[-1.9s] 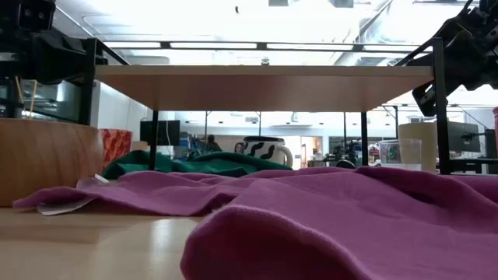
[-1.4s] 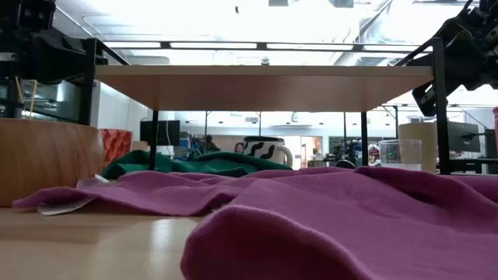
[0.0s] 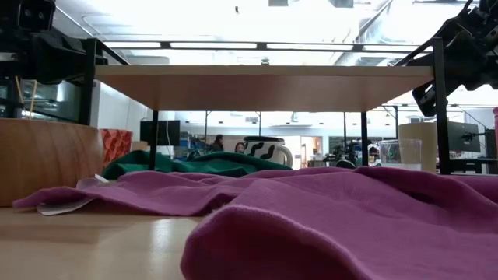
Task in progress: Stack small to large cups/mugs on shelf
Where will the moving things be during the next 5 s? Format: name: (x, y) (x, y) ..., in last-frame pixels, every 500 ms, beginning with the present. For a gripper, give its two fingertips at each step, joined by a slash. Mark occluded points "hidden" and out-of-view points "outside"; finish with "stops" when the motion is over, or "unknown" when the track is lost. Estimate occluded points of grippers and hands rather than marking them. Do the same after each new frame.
robot's left gripper: (109, 51)/(108, 51) (108, 49)/(107, 49) outside outside outside outside outside outside outside outside outside

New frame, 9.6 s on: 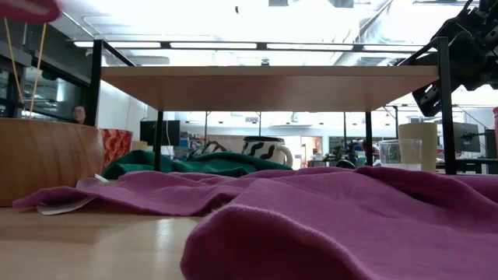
tall pink cup: (25, 5) (103, 9) (133, 8) (171, 3) (179, 9) (172, 12) (167, 11) (157, 19) (154, 19) (145, 26) (146, 26)

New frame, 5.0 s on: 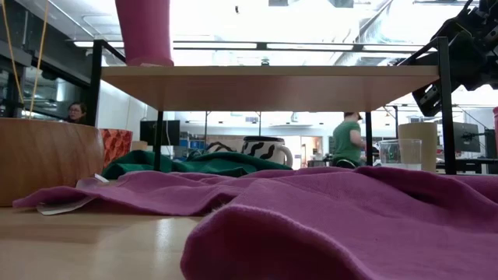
wooden shelf with black metal frame: (268, 93) (268, 93) (268, 93) (268, 93) (268, 93) (262, 87) (256, 100) (261, 103) stops
tall pink cup: (146, 26) (145, 27) (144, 28) (144, 28) (144, 28) (141, 27) (168, 31) (210, 35) stops
robot's right gripper: (407, 71)/(407, 71) (407, 71)/(407, 71) (407, 71)/(407, 71) (407, 71)/(407, 71) (407, 71)/(407, 71) (405, 71)/(405, 71) (391, 18)/(391, 18) (391, 21)/(391, 21) outside outside outside

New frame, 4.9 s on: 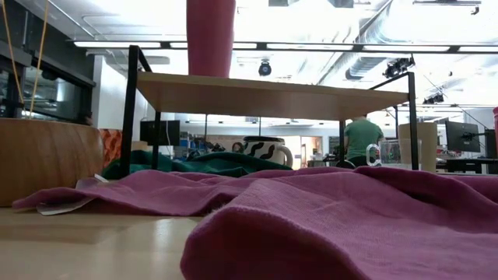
robot's right gripper: outside outside (353, 4)/(353, 4) (373, 47)/(373, 47) (371, 62)/(371, 62) (370, 71)/(370, 71) (413, 92)/(413, 92) (411, 96)/(416, 96) (401, 114)/(408, 114) (401, 119)/(408, 118) (398, 120)/(405, 119)

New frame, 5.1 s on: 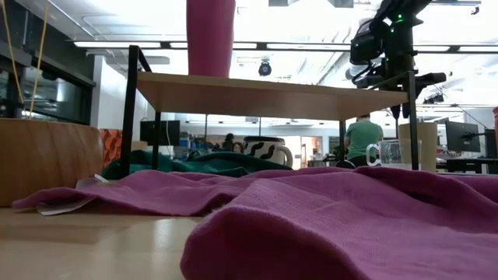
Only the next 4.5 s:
beige cup: (418, 150) (418, 150) (418, 150) (418, 150) (418, 150) (418, 150) (416, 148) (407, 129) (374, 80) (341, 32)
robot's right gripper: (397, 120)/(405, 119) (396, 121)/(403, 120) (398, 121)/(405, 120) (396, 127)/(403, 126) (396, 130)/(403, 130) (397, 132)/(401, 131) (400, 131)/(400, 131) (399, 109)/(399, 109) (383, 68)/(383, 68) (351, 9)/(351, 9)

